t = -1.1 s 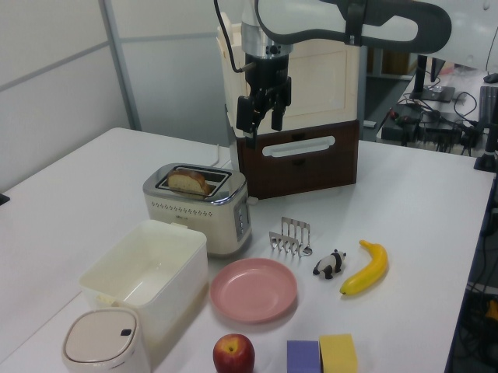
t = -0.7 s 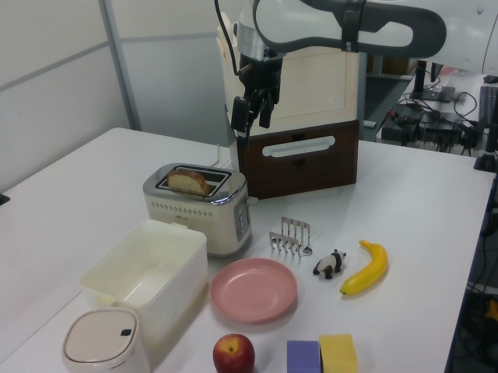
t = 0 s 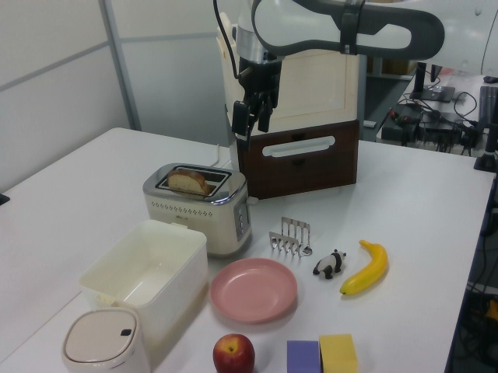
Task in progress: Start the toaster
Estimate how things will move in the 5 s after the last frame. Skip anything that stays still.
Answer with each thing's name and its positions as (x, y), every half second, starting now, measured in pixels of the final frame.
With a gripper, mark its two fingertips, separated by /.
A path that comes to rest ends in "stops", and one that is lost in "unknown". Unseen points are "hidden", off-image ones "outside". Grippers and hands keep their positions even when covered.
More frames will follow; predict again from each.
gripper: (262, 131)/(244, 148) (258, 145)/(254, 150) (258, 147)/(258, 147) (252, 163)/(251, 164) (253, 171)/(253, 171) (255, 180)/(255, 180) (261, 186)/(261, 186) (259, 191)/(259, 191) (256, 194)/(256, 194) (255, 195)/(255, 195) (255, 199)/(255, 199)

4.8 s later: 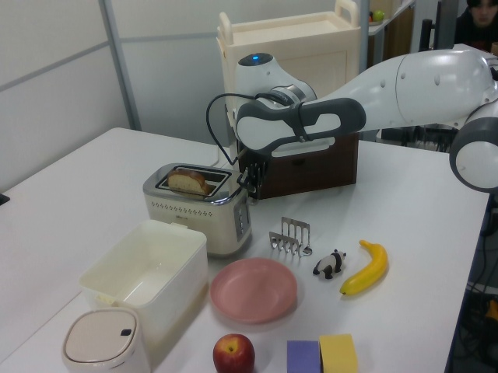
toaster lever: (252, 201) (253, 209) (254, 217) (254, 221) (254, 221) (254, 219) (252, 205) (252, 200) stops
slice of bread: (188, 186) (190, 190) (192, 196) (193, 198) (193, 198) (192, 197) (188, 188) stops
gripper: (255, 197)/(255, 197) (256, 204)/(256, 205) (257, 215)/(257, 215) (258, 219)/(257, 219) (258, 219)/(258, 219) (258, 218)/(258, 218) (272, 176)/(272, 177) (281, 148)/(281, 149) (264, 165)/(264, 165) (276, 151)/(262, 164) (287, 139)/(270, 156)

